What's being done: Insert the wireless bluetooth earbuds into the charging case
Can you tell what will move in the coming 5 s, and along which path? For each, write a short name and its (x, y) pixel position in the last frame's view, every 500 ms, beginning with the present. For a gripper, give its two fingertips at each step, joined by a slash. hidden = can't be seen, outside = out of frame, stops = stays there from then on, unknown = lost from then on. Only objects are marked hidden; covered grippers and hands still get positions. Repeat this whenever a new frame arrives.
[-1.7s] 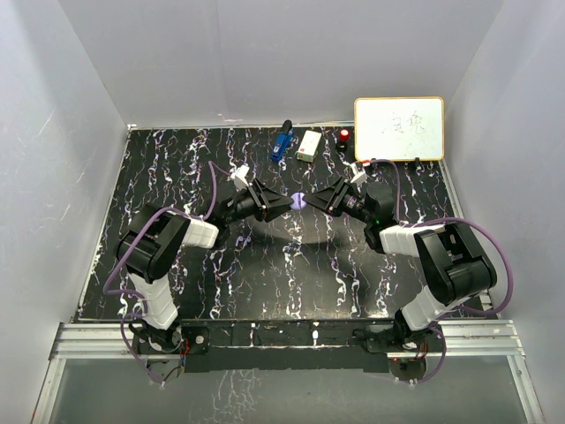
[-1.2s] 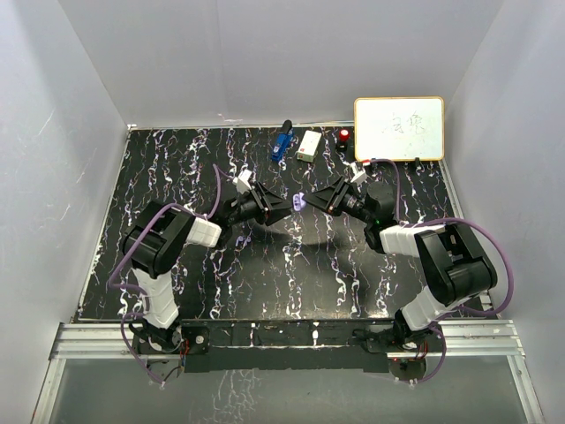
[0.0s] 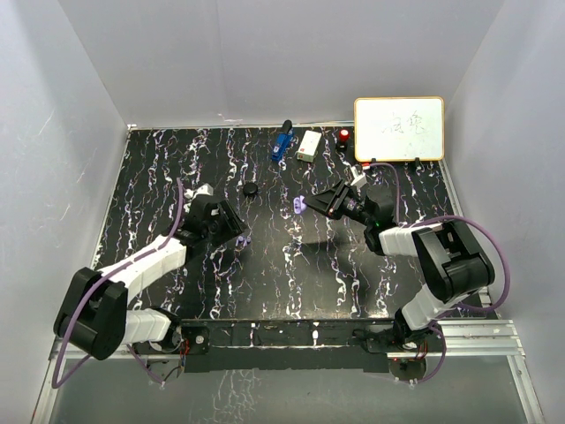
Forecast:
robot's left gripper: (233, 234)/(245, 227) (224, 239)/(237, 233) (229, 235)/(242, 230) (230, 238)/(242, 235) stops

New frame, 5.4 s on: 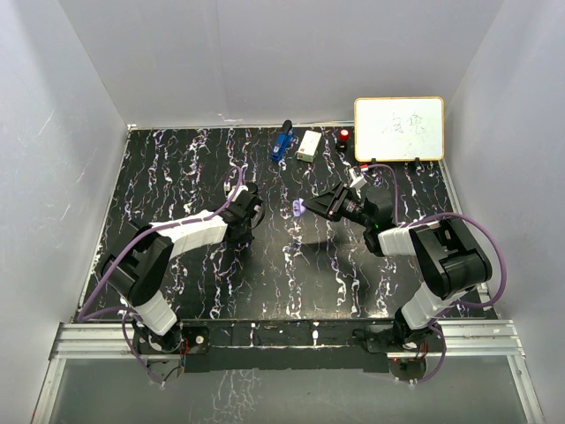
robot's left gripper: (238, 238)/(243, 238) (237, 240)/(241, 240) (235, 240)/(241, 240) (234, 241)/(242, 240) (234, 242)/(241, 241) (236, 239)/(240, 239) (246, 213)/(250, 213) (266, 195)/(270, 195) (274, 190)/(278, 190) (280, 185)/(284, 186) (283, 187)/(286, 188)

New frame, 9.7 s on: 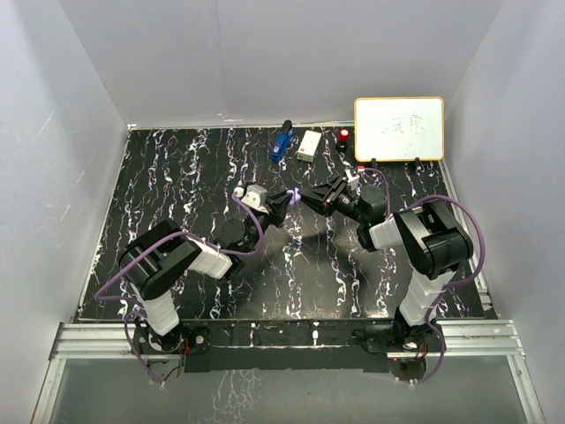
robot's left gripper: (288, 191)/(292, 193) (288, 191)/(292, 192) (288, 190)/(292, 192) (288, 190)/(291, 192) (288, 190)/(291, 192) (287, 190)/(291, 192) (287, 191)/(291, 192) (284, 190)/(293, 193) (274, 185)/(287, 190) (272, 181)/(286, 186) (266, 187)/(280, 191)

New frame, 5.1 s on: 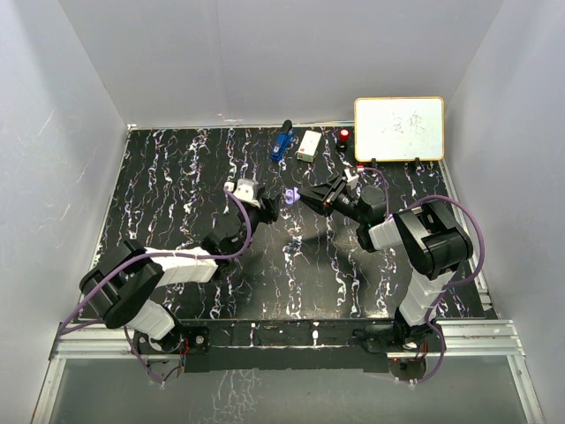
robot's left gripper: (266, 187)/(280, 191) (267, 187)/(282, 191) (268, 189)/(283, 193) (269, 190)/(285, 193) (270, 191)/(285, 195) (272, 191)/(287, 195) (272, 190)/(286, 194) (250, 196)/(266, 197) (243, 224)/(258, 225) (245, 232)/(256, 232) (244, 237)/(255, 237)

